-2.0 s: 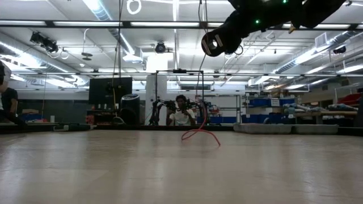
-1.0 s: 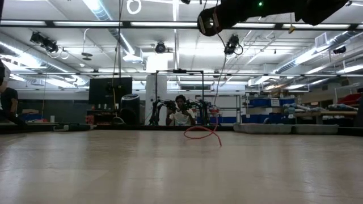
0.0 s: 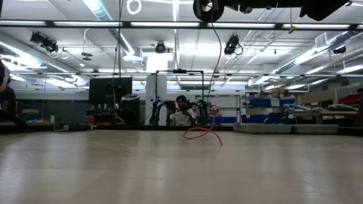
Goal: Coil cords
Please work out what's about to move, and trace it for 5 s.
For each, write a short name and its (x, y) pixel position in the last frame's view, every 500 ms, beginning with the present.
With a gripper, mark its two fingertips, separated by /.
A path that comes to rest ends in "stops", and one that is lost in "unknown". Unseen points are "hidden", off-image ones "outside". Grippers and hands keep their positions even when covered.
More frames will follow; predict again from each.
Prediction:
black wire spool: (208, 7) (209, 9) (209, 14) (208, 9) (215, 4) (221, 1) (223, 1) (226, 1) (231, 5) (240, 15) (245, 28)
red wire: (209, 99) (215, 101) (209, 101) (212, 100) (210, 96) (207, 93) (201, 93) (194, 93) (196, 96) (208, 100) (211, 102)
robot's left gripper: outside (229, 0)/(229, 0) outside (228, 7)/(228, 7) (225, 19)/(225, 19) (221, 31)/(221, 31) (220, 34)/(220, 34) (215, 43)/(216, 43) (205, 49)/(206, 49) (224, 39)/(225, 36) (221, 56)/(222, 54)
robot's right gripper: outside outside (208, 3)/(208, 3) outside outside outside outside outside outside outside (239, 17)/(239, 17)

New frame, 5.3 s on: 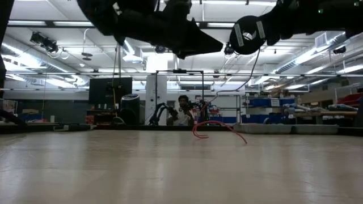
black wire spool: (247, 35) (239, 40) (229, 42) (226, 44) (220, 44) (211, 35) (211, 26) (211, 22) (210, 19) (208, 18) (206, 18)
red wire: (213, 103) (205, 102) (202, 102) (202, 101) (200, 102) (199, 102) (202, 102) (203, 102) (203, 102) (199, 102) (195, 102)
robot's left gripper: (221, 49)/(222, 47) (218, 50)/(220, 47) (218, 50)/(220, 46) (218, 52)/(218, 52) (213, 55)/(213, 55) (205, 37)/(205, 37) (205, 32)/(205, 32) (205, 27)/(205, 27) stops
robot's right gripper: (241, 25)/(241, 25) (233, 30)/(233, 30) (221, 33)/(221, 33) (218, 30)/(218, 32) (235, 44)/(236, 45) (241, 64)/(242, 65) (230, 68)/(232, 71) (221, 67)/(224, 69) (219, 60)/(222, 63) (220, 64)/(221, 65) (206, 57)/(206, 57)

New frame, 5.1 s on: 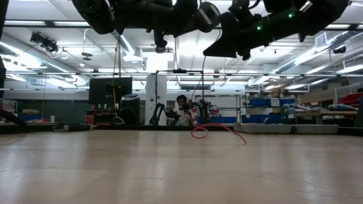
black wire spool: (206, 18) (200, 24) (207, 35) (218, 33) (218, 34) (218, 41) (215, 49) (205, 37) (197, 43) (194, 38) (192, 34)
red wire: (194, 102) (193, 102) (191, 105) (193, 105) (193, 105) (191, 105) (195, 105) (192, 97) (180, 95) (176, 92) (172, 89)
robot's left gripper: (202, 25)/(202, 25) (196, 31)/(196, 31) (202, 41)/(202, 41) (212, 39)/(212, 39) (213, 39)/(213, 39) (211, 48)/(211, 48) (207, 55)/(207, 55) (197, 42)/(197, 42) (187, 47)/(187, 47) (186, 33)/(186, 33) (185, 33)/(185, 33)
robot's right gripper: (204, 53)/(204, 53) (199, 53)/(199, 53) (198, 34)/(198, 34) (204, 29)/(204, 29) (200, 26)/(200, 26) (200, 28)/(200, 28) (212, 26)/(212, 26) (225, 32)/(225, 32) (228, 35)/(228, 35) (228, 36)/(228, 36) (231, 45)/(230, 44)

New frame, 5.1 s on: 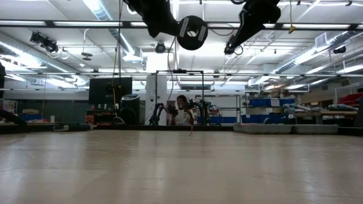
black wire spool: (192, 33) (195, 29) (203, 16) (205, 13) (205, 12) (205, 12) (202, 14) (194, 32) (205, 11) (205, 7) (205, 3)
red wire: (171, 88) (181, 83) (195, 76) (195, 76) (195, 75) (194, 75) (195, 73) (221, 78) (264, 83) (259, 82) (254, 81)
robot's left gripper: (183, 35)/(183, 35) (185, 35)/(185, 35) (195, 19)/(195, 19) (195, 18)/(195, 18) (195, 18)/(195, 18) (195, 18)/(195, 18) (194, 20)/(194, 20) (185, 35)/(185, 35) (196, 15)/(196, 15) outside outside
robot's right gripper: (234, 46)/(233, 46) (217, 46)/(218, 45) (202, 33)/(204, 34) (190, 37)/(193, 39) (189, 36)/(190, 36) (187, 35)/(189, 36) (185, 26)/(185, 26) (202, 24)/(202, 24) (245, 66)/(245, 66) (229, 57)/(229, 57) (229, 66)/(229, 66)

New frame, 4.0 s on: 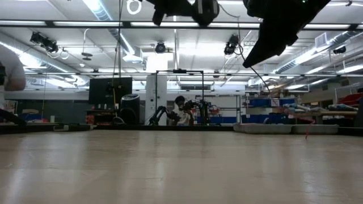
black wire spool: (205, 11) (205, 7) (205, 3) (202, 6) (196, 36) (199, 40) (202, 42) (204, 38) (206, 31) stops
red wire: (264, 83) (259, 82) (254, 81) (247, 84) (234, 99) (209, 109) (207, 116) (204, 111) (201, 104) stops
robot's left gripper: (196, 15)/(196, 15) outside outside (195, 4)/(195, 4) (188, 38)/(188, 38) (192, 51)/(192, 51) (194, 47)/(194, 47) (196, 43)/(196, 43) (199, 36)/(199, 35) stops
robot's right gripper: (245, 66)/(245, 66) (229, 57)/(229, 57) (229, 66)/(229, 66) (233, 60)/(233, 60) (210, 77)/(210, 77) (197, 42)/(196, 42) (242, 22)/(237, 31) (250, 25)/(246, 20) (242, 46)/(237, 41) (242, 70)/(234, 65) (236, 80)/(231, 77)

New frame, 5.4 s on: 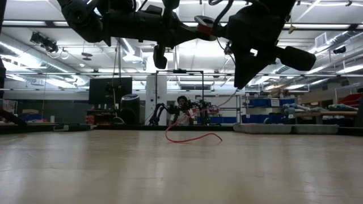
black wire spool: (207, 29) (207, 29) (207, 29) (207, 29) (207, 29) (207, 29) hidden hidden hidden (208, 0) (208, 1)
red wire: (204, 107) (201, 103) (202, 104) (202, 105) (189, 105) (166, 92) (144, 72) (129, 59) (118, 48) (120, 45) (123, 45)
robot's left gripper: (200, 34)/(200, 33) (200, 34)/(200, 34) (200, 34)/(200, 34) (200, 34)/(200, 34) (200, 34)/(200, 34) (200, 34)/(200, 34) (202, 21)/(202, 21) (203, 6)/(203, 6) outside outside outside
robot's right gripper: (239, 88)/(236, 87) (238, 88)/(234, 86) (234, 83)/(231, 81) (233, 89)/(229, 87) (230, 88)/(230, 87) (201, 62)/(201, 62) (178, 21)/(178, 21) outside outside outside outside

